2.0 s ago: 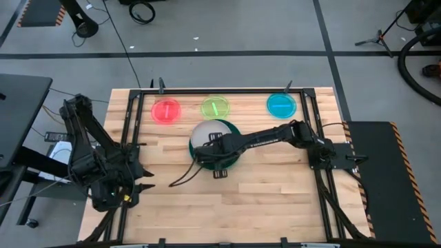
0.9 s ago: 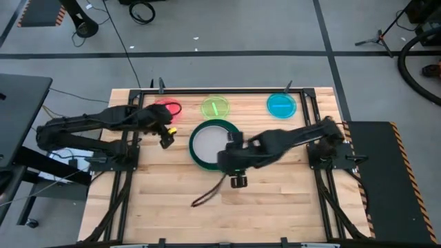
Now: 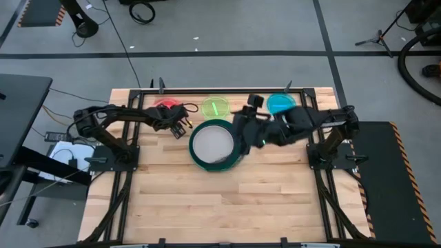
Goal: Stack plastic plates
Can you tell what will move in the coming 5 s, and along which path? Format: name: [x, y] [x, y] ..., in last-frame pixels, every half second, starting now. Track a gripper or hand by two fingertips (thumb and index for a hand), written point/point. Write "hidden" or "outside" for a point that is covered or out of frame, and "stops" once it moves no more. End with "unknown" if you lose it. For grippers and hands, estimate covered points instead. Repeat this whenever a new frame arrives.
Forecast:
red translucent plate: [166, 111] [166, 111] [166, 110] [184, 108] [201, 107] [213, 103] stops
hand on the left: outside outside outside outside [165, 243]/[154, 235] [184, 241]/[167, 226] [191, 239]/[170, 226] [190, 242]/[165, 235] outside outside outside
robot's left gripper: [171, 117]/[177, 124] [171, 115]/[175, 120] [171, 117]/[172, 118] [191, 121]/[191, 121] [197, 112]/[197, 112] [209, 110]/[209, 110] [206, 113]/[206, 113] [208, 108]/[205, 114] [203, 99]/[205, 108] [197, 71]/[201, 79] [175, 65]/[180, 72]
robot's right gripper: [228, 126]/[231, 114] [223, 119]/[226, 107] [221, 122]/[224, 110] [218, 123]/[221, 110] [215, 111]/[219, 99] [221, 91]/[226, 82] [253, 107]/[259, 98] [265, 116]/[274, 111] [266, 106]/[274, 103] [266, 110]/[273, 107] [271, 113]/[274, 110]

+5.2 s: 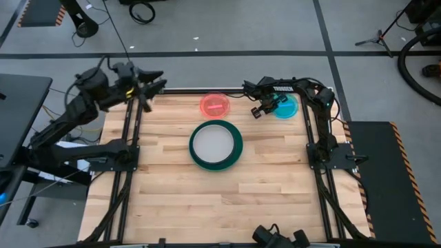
red translucent plate: [214, 106] [214, 106] [214, 106] [214, 106] [214, 106] [214, 106] [214, 106] [212, 103] [210, 103] [210, 119] [210, 136]
lime green translucent plate: [215, 108] [215, 108] [215, 108] [215, 108] [215, 108] [215, 108] [215, 108] [213, 104] [210, 104] [210, 120] [210, 136]
blue translucent plate: [284, 105] hidden [217, 106] [216, 107] [215, 105] [215, 106] [215, 106] [213, 102] [210, 102] [210, 119] [210, 135]
hand on the right: outside outside [239, 244]/[260, 234] [239, 238]/[267, 230] [244, 227]/[273, 220] [241, 232]/[268, 223] [239, 238]/[263, 226] [240, 241]/[262, 230] [240, 243]/[262, 233] outside outside
robot's left gripper: [164, 72]/[167, 80] [166, 96]/[166, 105] [167, 106]/[166, 115] [167, 105]/[167, 114] [168, 109]/[168, 118] [169, 112]/[167, 120] [154, 113]/[149, 120] [158, 115]/[156, 119] [162, 124]/[161, 126] [165, 122]/[164, 125] [167, 123]/[165, 132]
robot's right gripper: [272, 113]/[272, 113] [235, 107]/[235, 107] [226, 113]/[226, 113] [228, 115]/[226, 113] [234, 110]/[229, 103] [232, 114]/[227, 108] [227, 117]/[223, 112] [223, 116]/[223, 116] [219, 103]/[218, 102] [221, 148]/[220, 147] [223, 156]/[222, 154]

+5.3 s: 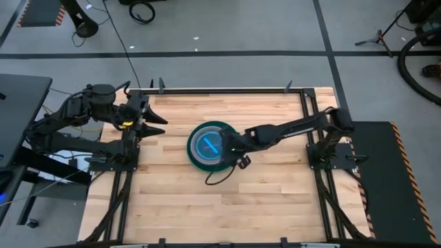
robot's left gripper: [168, 123]/[165, 132] [168, 123]/[165, 131] [168, 121]/[166, 130] [179, 113]/[176, 124] [169, 105]/[168, 116] [173, 117]/[174, 126] [173, 130]/[173, 137] [175, 133]/[176, 141] [176, 139]/[176, 147] [173, 143]/[172, 151] [172, 140]/[172, 148]
robot's right gripper: [226, 153]/[222, 147] [240, 140]/[240, 130] [259, 148]/[259, 143] [257, 135]/[257, 135] [287, 111]/[287, 111] [288, 113]/[288, 113] [278, 127]/[278, 127] [274, 136]/[274, 136] stops

